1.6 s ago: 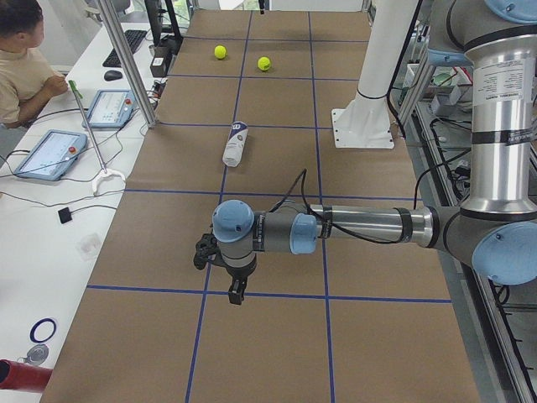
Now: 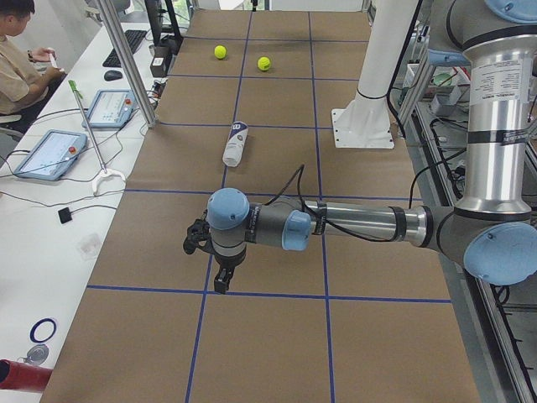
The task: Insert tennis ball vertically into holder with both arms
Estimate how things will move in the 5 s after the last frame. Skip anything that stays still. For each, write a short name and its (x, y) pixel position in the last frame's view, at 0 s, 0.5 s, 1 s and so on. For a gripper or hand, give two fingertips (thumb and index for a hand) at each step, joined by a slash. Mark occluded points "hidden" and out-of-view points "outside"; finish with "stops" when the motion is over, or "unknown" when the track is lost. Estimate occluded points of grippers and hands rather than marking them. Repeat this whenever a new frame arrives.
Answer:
human hand on the left: (58, 70)/(65, 72) (58, 74)/(63, 76) (57, 79)/(62, 79) (57, 82)/(61, 82) (57, 77)/(63, 78) (58, 71)/(64, 74) (57, 67)/(63, 70) (52, 64)/(58, 65) (39, 60)/(47, 61) (36, 58)/(44, 58) (33, 56)/(41, 56)
human hand on the right: (48, 58)/(54, 51) outside outside outside outside outside (52, 58)/(58, 57) (49, 60)/(56, 59) (35, 55)/(43, 55) (32, 54)/(41, 54) (30, 53)/(38, 53)
robot's left gripper: (225, 287)/(237, 259) (194, 262)/(213, 238) (178, 224)/(200, 204) (173, 154)/(198, 143) (184, 113)/(207, 109) (206, 105)/(228, 105) (220, 109)/(240, 112) (223, 114)/(243, 119) (228, 118)/(247, 123) (232, 122)/(250, 126) (232, 124)/(250, 128)

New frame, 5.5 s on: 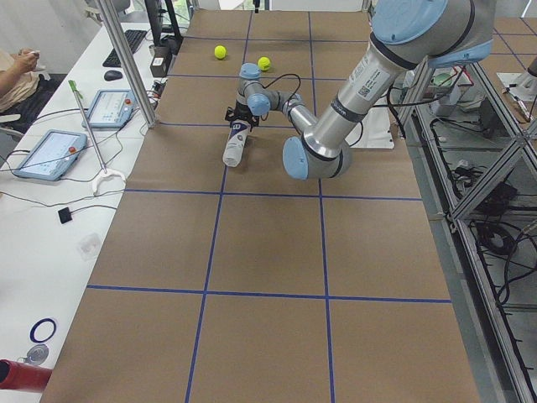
clear tennis ball can: (236, 144) (237, 144) (237, 139) (236, 124) (235, 109) (234, 94) (234, 82) (235, 70) (235, 73) (236, 84) (237, 94)
human hand on the left: (30, 54)/(39, 53) (25, 66)/(32, 66) (22, 74)/(28, 76) (24, 75)/(31, 77) (26, 76)/(33, 77) (26, 73)/(33, 75) (17, 58)/(23, 58) (8, 43)/(13, 41) outside outside outside
human hand on the right: (27, 52)/(35, 51) outside outside outside outside outside outside (10, 39)/(12, 34) outside outside outside
robot's left gripper: (232, 127)/(250, 131) (233, 128)/(251, 133) (233, 129)/(250, 134) (234, 129)/(249, 133) (228, 102)/(243, 106) (231, 75)/(246, 79) (238, 50)/(254, 51) (235, 38)/(252, 37) (217, 52)/(233, 48) (221, 70)/(235, 64) (225, 78)/(239, 71)

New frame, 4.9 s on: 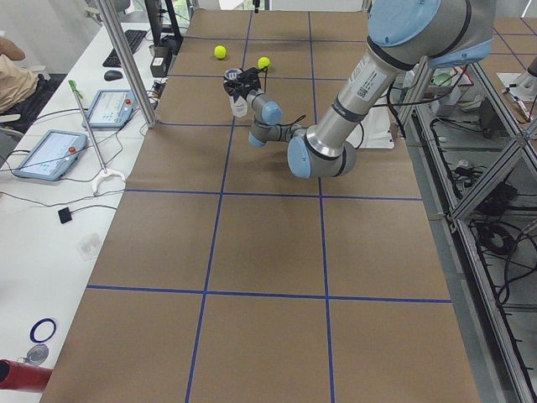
clear tennis ball can: (237, 93) (236, 99) (236, 104) stops
robot's left gripper: (225, 77)/(239, 70) (224, 89)/(237, 82) (224, 91)/(239, 84) (225, 92)/(241, 84) (225, 92)/(242, 84) (228, 92)/(244, 85) stops
robot's right gripper: (258, 14)/(256, 6) (258, 13)/(256, 6) (258, 14)/(256, 6) (258, 14)/(256, 6) (258, 14)/(256, 6) (258, 14)/(256, 6) (256, 13)/(254, 6) (251, 24)/(251, 18) (251, 49)/(254, 43) (259, 65)/(261, 57) (264, 68)/(265, 60)

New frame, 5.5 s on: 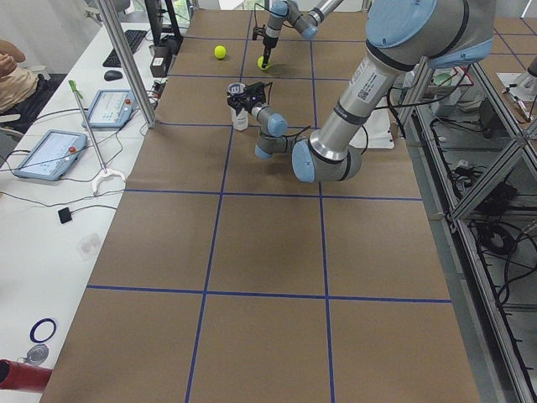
yellow tennis ball: (263, 64) (256, 62) (249, 60) (244, 60) (239, 59) (237, 67) (236, 78) (237, 93) (237, 107) (238, 121) (239, 122)
robot's right gripper: (264, 68)/(265, 62) (260, 68)/(261, 62) (249, 66)/(251, 60) (244, 59)/(248, 55) (238, 60)/(244, 56) (228, 75)/(236, 68) (232, 83)/(239, 76) (233, 84)/(240, 77) (231, 84)/(240, 74) (231, 83)/(240, 73) (231, 79)/(239, 68)

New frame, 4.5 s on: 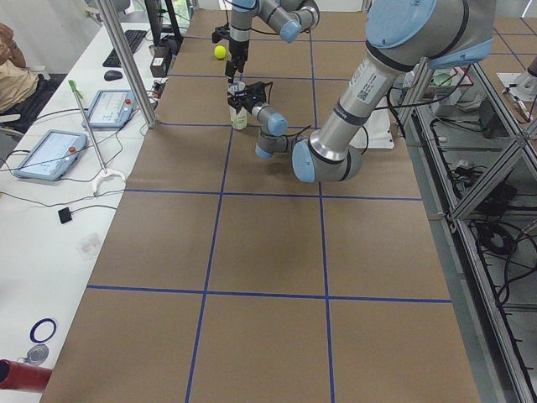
human hand on the left: outside outside outside outside outside outside (4, 36)/(9, 31) (9, 44)/(13, 39) (17, 56)/(22, 54) (23, 62)/(29, 62) (17, 41)/(22, 38)
human hand on the right: outside outside outside outside outside outside (10, 36)/(11, 30) (14, 45)/(17, 40) (22, 55)/(26, 50) (32, 64)/(39, 61) (46, 70)/(52, 69)
robot's right gripper: (231, 83)/(240, 73) (231, 78)/(238, 68) (222, 63)/(227, 53) (219, 47)/(221, 37) (216, 45)/(216, 37) (221, 49)/(220, 41) (221, 52)/(221, 43) (221, 55)/(220, 47) (223, 58)/(222, 50) (219, 57)/(219, 51) (211, 58)/(214, 52)

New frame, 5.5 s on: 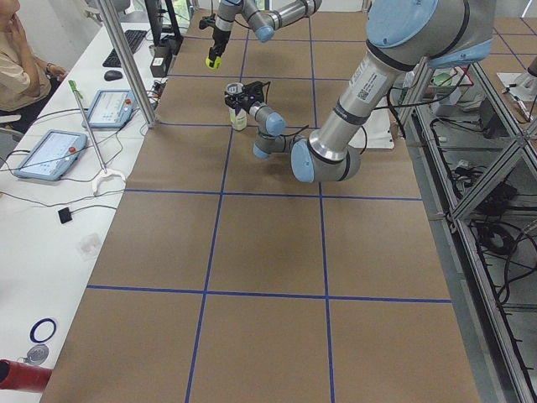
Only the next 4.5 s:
yellow tennis ball: (213, 61) (227, 68) (234, 74) (236, 83) (237, 99) (238, 113) stops
robot's left gripper: (226, 92)/(243, 86) (227, 92)/(244, 87) (227, 92)/(244, 87) (227, 92)/(244, 86) (227, 92)/(244, 87) (227, 92)/(244, 86) (226, 87)/(243, 81) (222, 75)/(240, 69) (197, 94)/(216, 88) (156, 124)/(178, 119)
robot's right gripper: (212, 67)/(218, 62) (224, 74)/(232, 69) (231, 80)/(240, 75) (231, 82)/(242, 74) (231, 82)/(242, 74) (232, 81)/(241, 73) (226, 62)/(233, 54) (216, 32)/(220, 23) (228, 14)/(228, 5) (243, 8)/outside

